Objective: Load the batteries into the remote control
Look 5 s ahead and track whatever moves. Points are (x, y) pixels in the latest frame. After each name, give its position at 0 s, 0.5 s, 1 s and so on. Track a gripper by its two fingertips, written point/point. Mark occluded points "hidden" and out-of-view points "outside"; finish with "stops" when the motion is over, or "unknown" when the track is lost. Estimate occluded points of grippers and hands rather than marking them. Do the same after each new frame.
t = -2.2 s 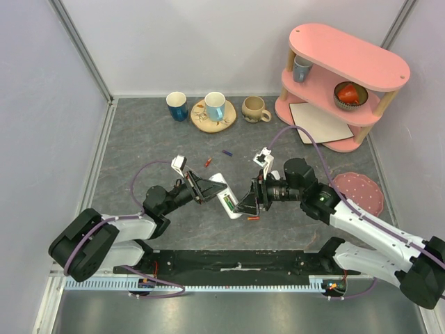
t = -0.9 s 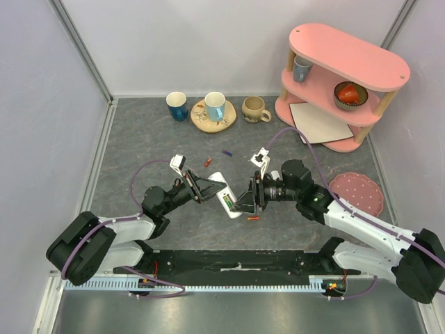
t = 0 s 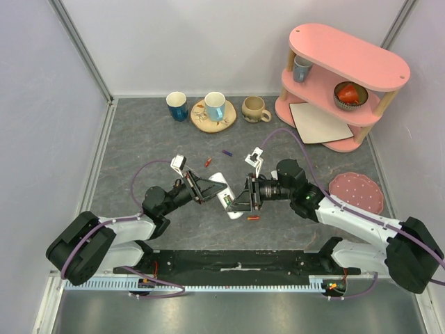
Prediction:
white remote control: (225, 196) (227, 198) (227, 199) (227, 199) (227, 199) (227, 199) (224, 201) (213, 206) stops
green battery: (228, 202) (230, 206) (230, 206) (230, 207) (230, 207) (230, 208) (227, 210) (217, 216) stops
robot's left gripper: (227, 186)/(227, 185) (229, 188)/(228, 187) (229, 188)/(228, 187) (229, 189)/(228, 188) (229, 189)/(229, 188) (229, 189)/(228, 188) (227, 191)/(226, 190) (212, 195)/(211, 197) stops
robot's right gripper: (227, 209)/(229, 206) (225, 209)/(229, 205) (227, 204)/(231, 200) (227, 202)/(230, 199) (227, 202)/(229, 200) (227, 198)/(233, 195) (246, 180)/(258, 176) (253, 218)/(266, 211) (250, 219)/(261, 211) (251, 220)/(259, 213) (251, 219)/(255, 216)

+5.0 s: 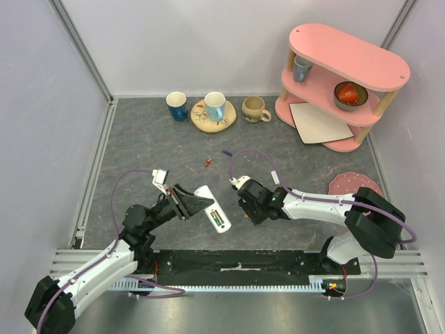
white remote control: (213, 209) (213, 209) (213, 209) (213, 209) (213, 209) (215, 209) (220, 207) (224, 205) (223, 208) (219, 209) (198, 216)
red-orange battery: (250, 217) (248, 216) hidden hidden hidden (250, 209) (246, 206) (242, 203) (245, 200) hidden hidden
green battery: (217, 219) (217, 219) (217, 219) (217, 219) (217, 219) (219, 218) (223, 216) (228, 213) (226, 217) (222, 219) (203, 227)
robot's left gripper: (213, 198)/(213, 199) (213, 198)/(213, 199) (213, 198)/(213, 199) (214, 198)/(214, 199) (214, 198)/(214, 199) (216, 199)/(217, 199) (223, 194)/(223, 194) (226, 195)/(226, 194) (225, 197)/(225, 198) (222, 199)/(222, 201) (196, 205)/(194, 210)
robot's right gripper: (251, 219)/(255, 216) (251, 218)/(253, 217) (246, 219)/(251, 214) (247, 220)/(251, 217) (248, 219)/(248, 219) (253, 212)/(253, 212) (250, 201)/(250, 201) (245, 208)/(245, 208) (248, 206)/(248, 206) (250, 209)/(250, 209) (244, 197)/(244, 197)

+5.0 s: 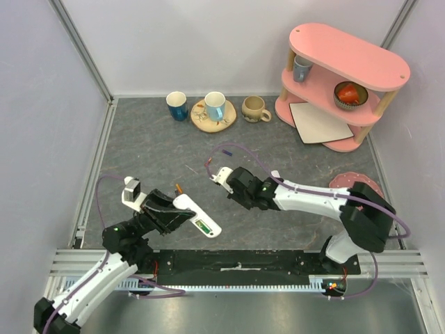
robot's right gripper: (244, 198)/(244, 198) (237, 179)/(237, 179) (238, 180)/(240, 175) (238, 179)/(245, 166) (230, 170)/(251, 167) (225, 175)/(243, 177) (227, 175)/(243, 176) (230, 174)/(244, 176) (233, 174)/(242, 176) (237, 176)/(246, 175) (244, 179)/(251, 172)

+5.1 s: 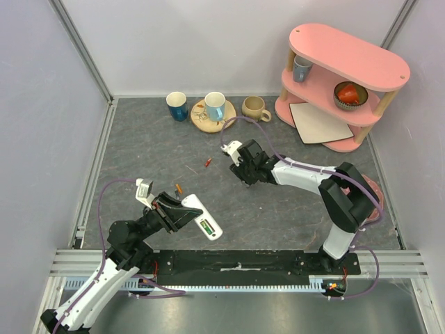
robot's right gripper: (244, 180)/(250, 174) (243, 184)/(250, 175) (241, 180)/(256, 170) (240, 172)/(255, 175) (239, 173)/(250, 176) (241, 176)/(249, 178) (245, 178)/(250, 177) (248, 181)/(258, 177) (248, 178)/(255, 177) stops

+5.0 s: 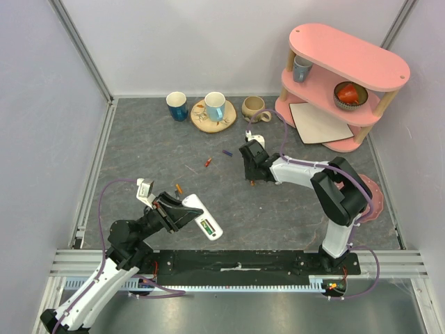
white remote control: (202, 217) (203, 216) (207, 213) (215, 207) (219, 198) stops
red-orange battery: (252, 182) (252, 182) (259, 193) (255, 179) (243, 187) (231, 199) (228, 200) (227, 200) stops
green battery: (207, 228) (208, 227) (212, 224) (220, 216) (223, 206) stops
robot's left gripper: (203, 206)/(202, 208) (203, 205)/(203, 208) (207, 203)/(207, 205) (216, 197)/(217, 198) (219, 187)/(220, 187) stops
robot's right gripper: (249, 176)/(254, 176) (252, 177)/(254, 177) (257, 187)/(257, 187) (253, 167)/(253, 167) (241, 178)/(241, 178) (227, 188)/(227, 188) (224, 190)/(224, 190) (223, 191)/(223, 191) (222, 194)/(222, 194) (221, 196)/(224, 194) (221, 197)/(226, 193)

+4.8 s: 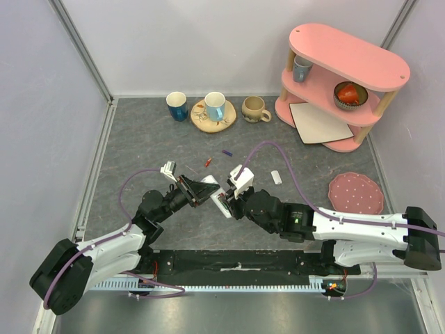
robot's right gripper: (221, 197)/(225, 193) (220, 197)/(228, 191) (215, 196)/(232, 182) (221, 180)/(238, 177) (219, 191)/(235, 191) (218, 188)/(233, 190) (218, 190)/(233, 192) (218, 191)/(231, 193) stops

